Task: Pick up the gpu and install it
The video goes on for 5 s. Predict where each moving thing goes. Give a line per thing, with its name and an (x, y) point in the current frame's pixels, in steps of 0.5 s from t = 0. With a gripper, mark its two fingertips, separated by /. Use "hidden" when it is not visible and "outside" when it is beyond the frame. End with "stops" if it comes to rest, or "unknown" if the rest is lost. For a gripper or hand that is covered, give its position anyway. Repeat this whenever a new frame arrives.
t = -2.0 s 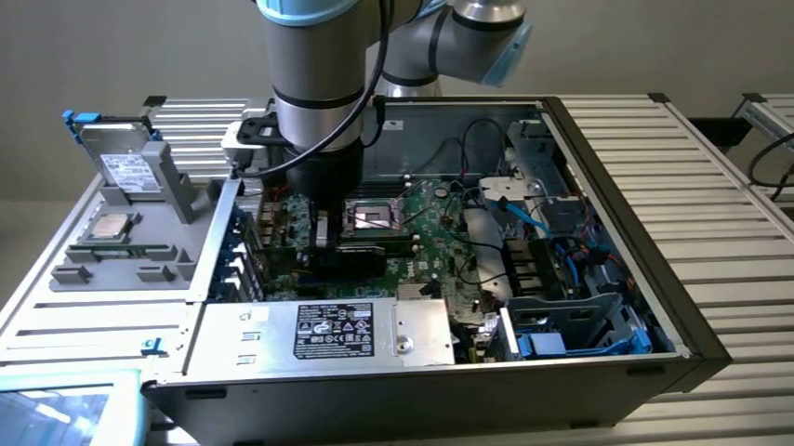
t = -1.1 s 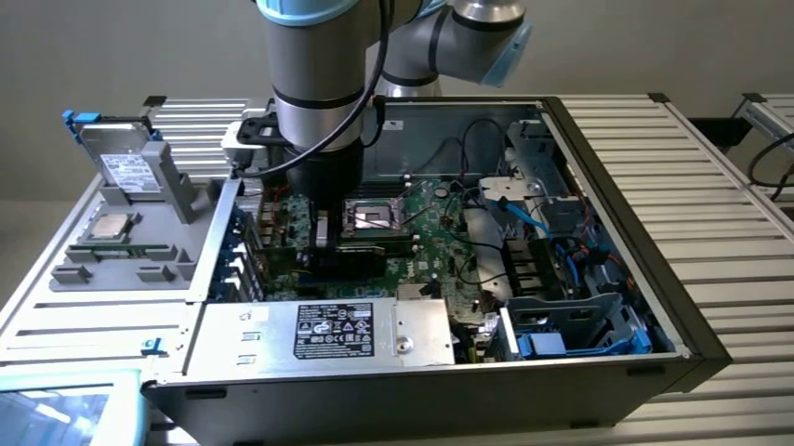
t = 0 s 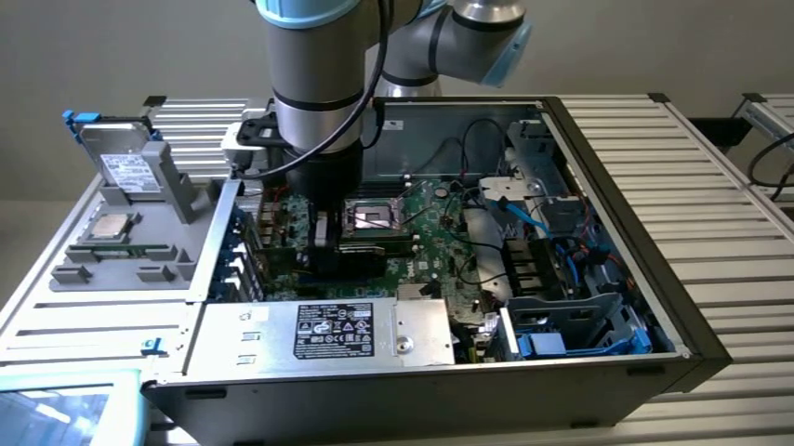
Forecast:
gripper: (333, 245)/(330, 266) (333, 238)/(329, 269) (332, 230)/(328, 261) (331, 231)/(328, 257) (331, 238)/(329, 251) (330, 243)/(330, 246) (330, 243)/(330, 246) (330, 243)/(330, 246) (330, 243)/(330, 245) (329, 239)/(328, 242) (323, 237)/(323, 239)

